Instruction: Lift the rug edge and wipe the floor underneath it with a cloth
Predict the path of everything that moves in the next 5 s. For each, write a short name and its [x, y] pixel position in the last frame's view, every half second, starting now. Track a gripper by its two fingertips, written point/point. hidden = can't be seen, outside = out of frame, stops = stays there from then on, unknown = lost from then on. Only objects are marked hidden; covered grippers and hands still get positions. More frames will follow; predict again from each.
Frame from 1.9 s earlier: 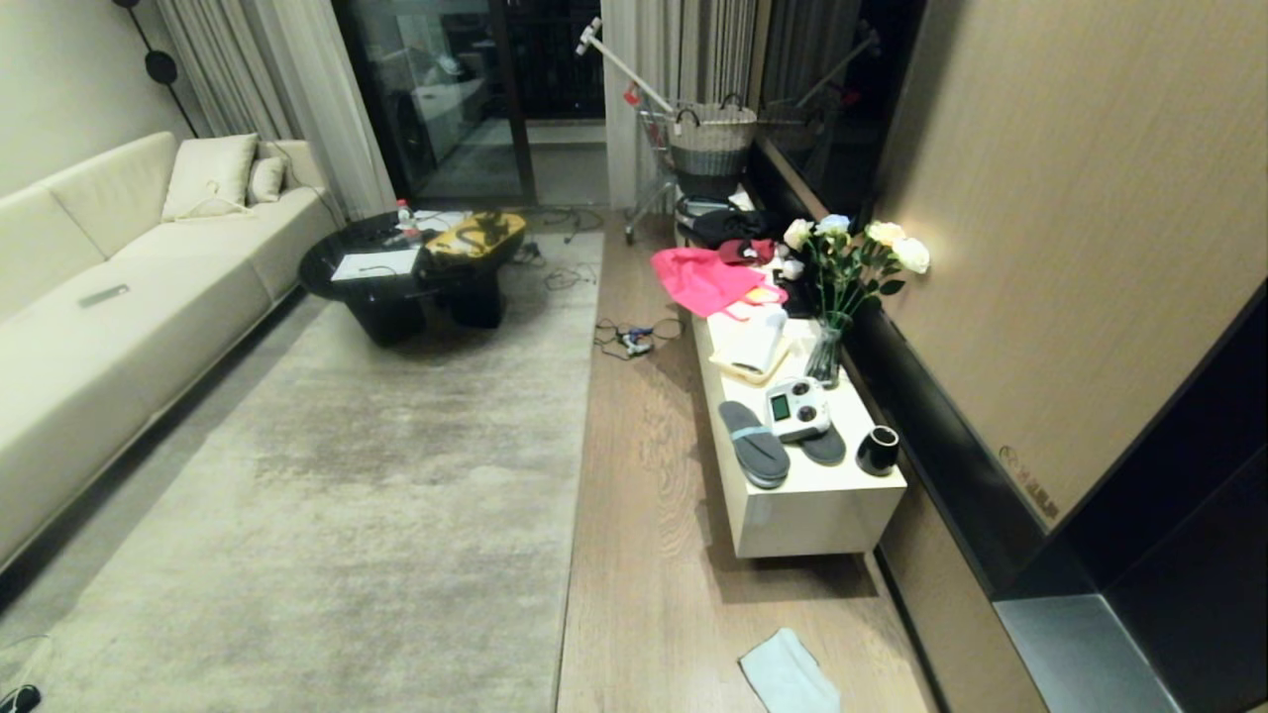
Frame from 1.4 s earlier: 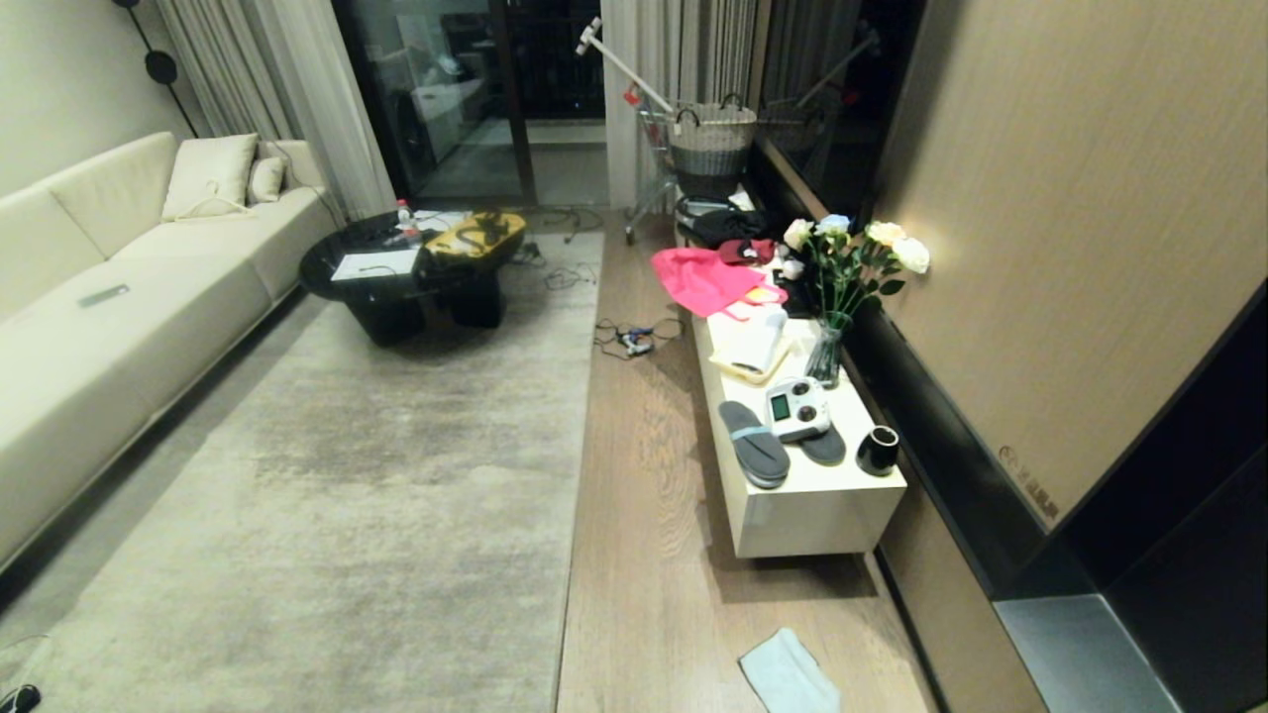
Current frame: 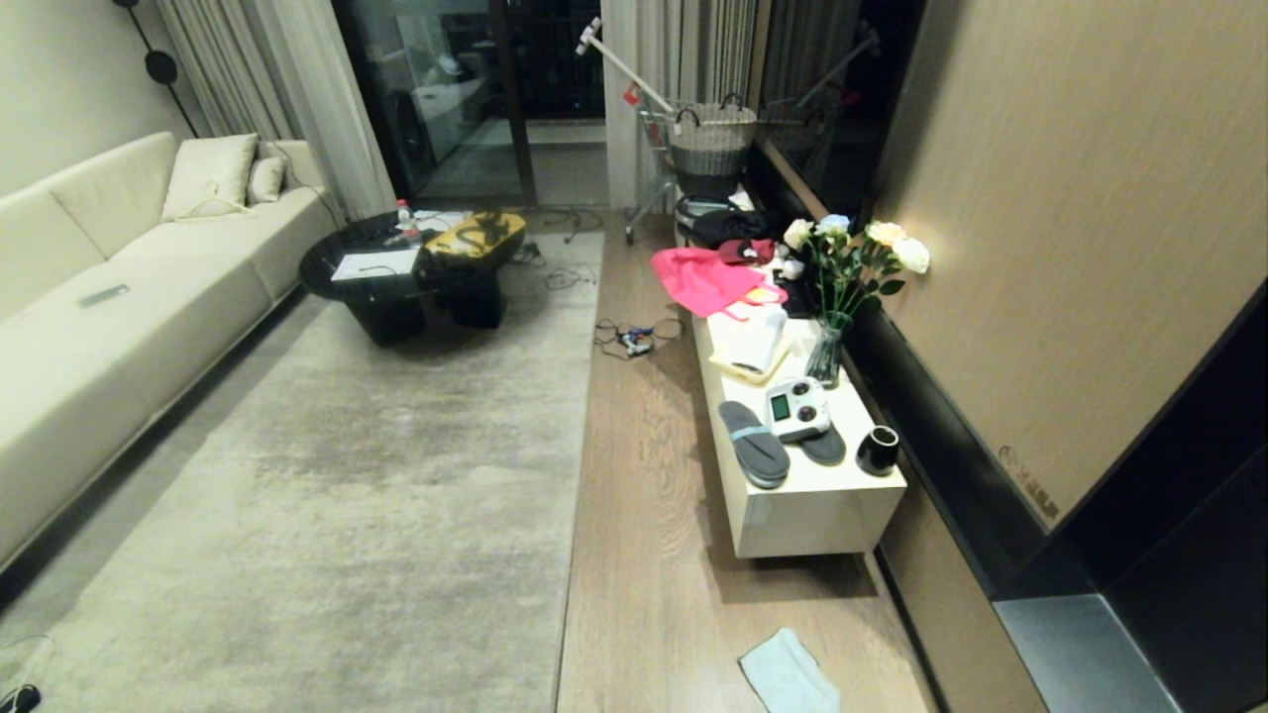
light blue cloth: [792, 679] [792, 679] [792, 679] [793, 675] [795, 671] [799, 665] [805, 654] [811, 641] [818, 626] [822, 618] [823, 617]

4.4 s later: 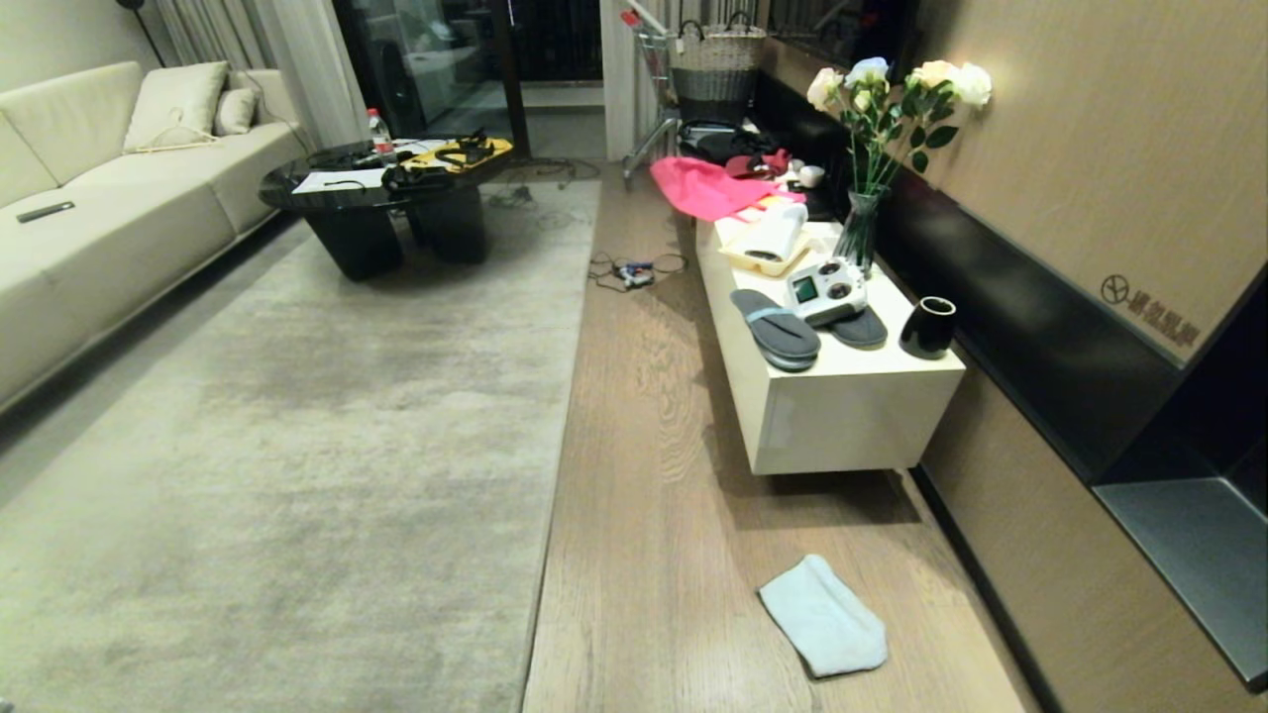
light blue cloth: [822, 618] [822, 617] [824, 614] [824, 614] [824, 614] [824, 614] [824, 605] [824, 582] [828, 551] [833, 522] [839, 495]

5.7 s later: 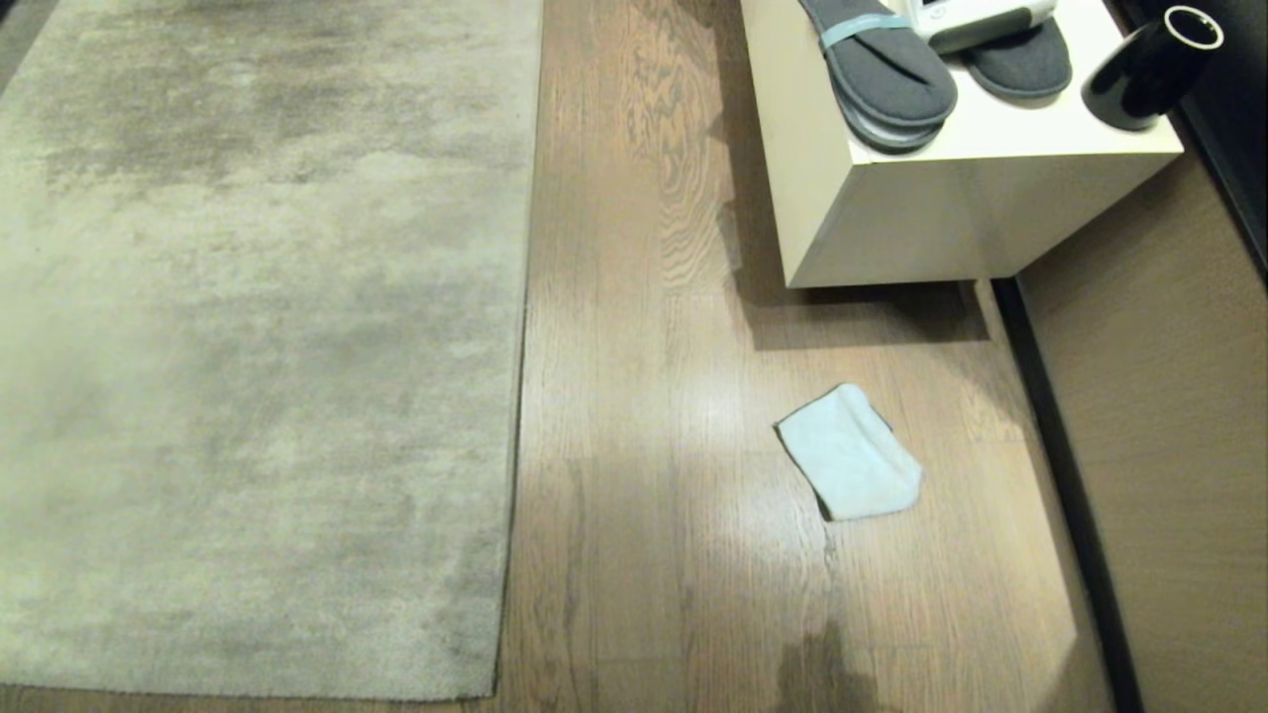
light blue cloth: [848, 456] [859, 428] [872, 402] [891, 375] [911, 349] [939, 320] [958, 302] stops

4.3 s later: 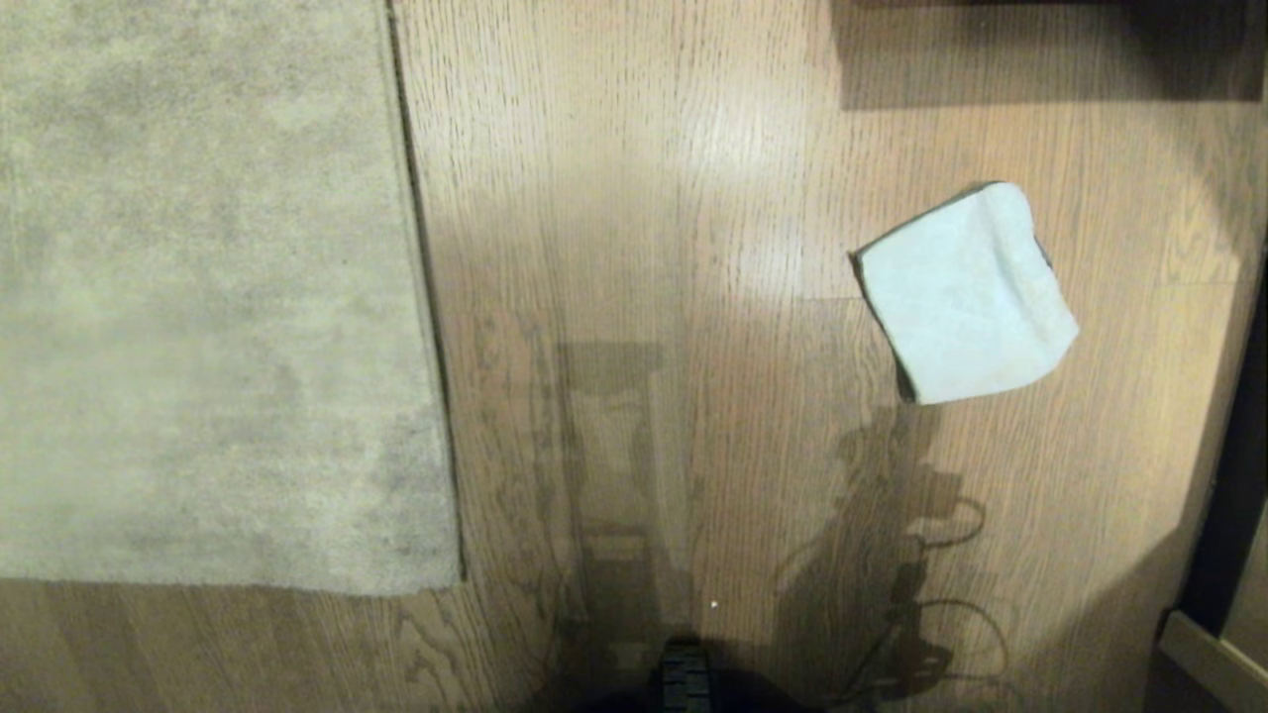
robot's right gripper: outside outside outside outside outside [1164, 460]/[1166, 460] [1033, 382]/[1035, 382] [995, 405]/[997, 405] [961, 404]/[962, 403] [924, 404]/[966, 393] [881, 360]/[943, 344]

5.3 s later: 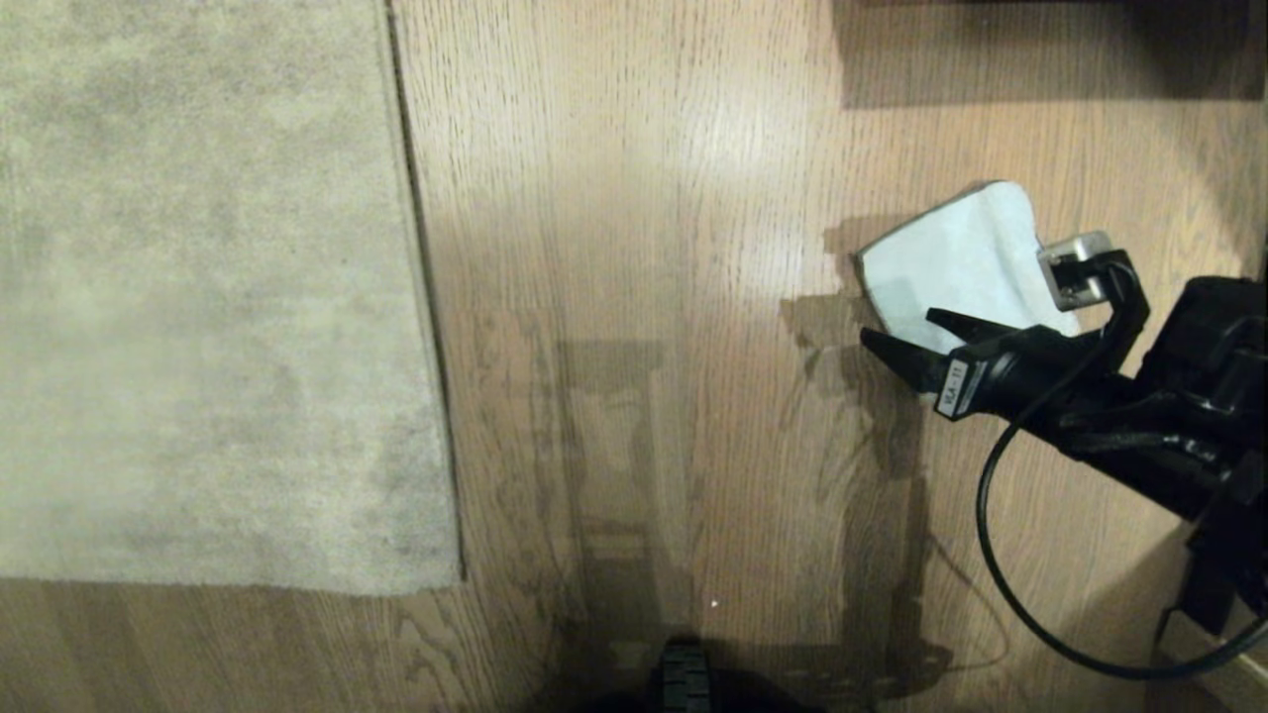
light blue cloth: [965, 295] [965, 295] [965, 295] [965, 295] [965, 296] [965, 298] [977, 283] stops
robot's right gripper: [868, 328]/[937, 312] [859, 287]/[933, 273] [880, 279]/[955, 264] [920, 276]/[997, 255] [925, 279]/[999, 258] [923, 285]/[995, 264] [954, 259]/[1031, 238] [1010, 222]/[1092, 202] [1059, 216]/[1147, 193] [1038, 255]/[1120, 234] [1027, 275]/[1106, 255]

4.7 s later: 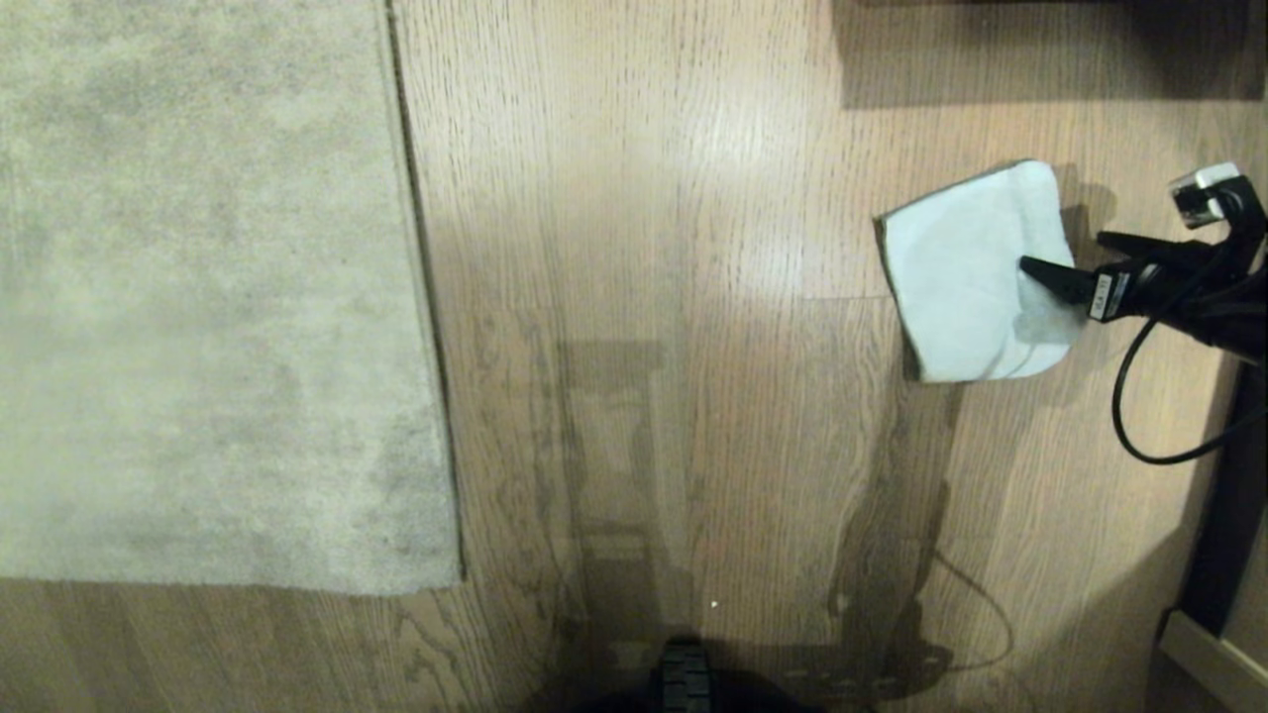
light blue cloth: [983, 273] [979, 277] [972, 279] [968, 278] [972, 271] [992, 254] [1044, 206] [1101, 209] [1129, 277] [1143, 308] [1161, 339]
robot's right gripper: [1034, 262]/[1115, 241] [1015, 284]/[1092, 264] [994, 293]/[1058, 274] [1027, 279]/[1035, 277] [1038, 270]/[1041, 269] [1069, 252]/[1072, 251] [1125, 208]/[1128, 207] [1175, 214]/[1179, 213] [1205, 283]/[1208, 283] [1226, 318]/[1230, 317] [1260, 361]/[1264, 360]

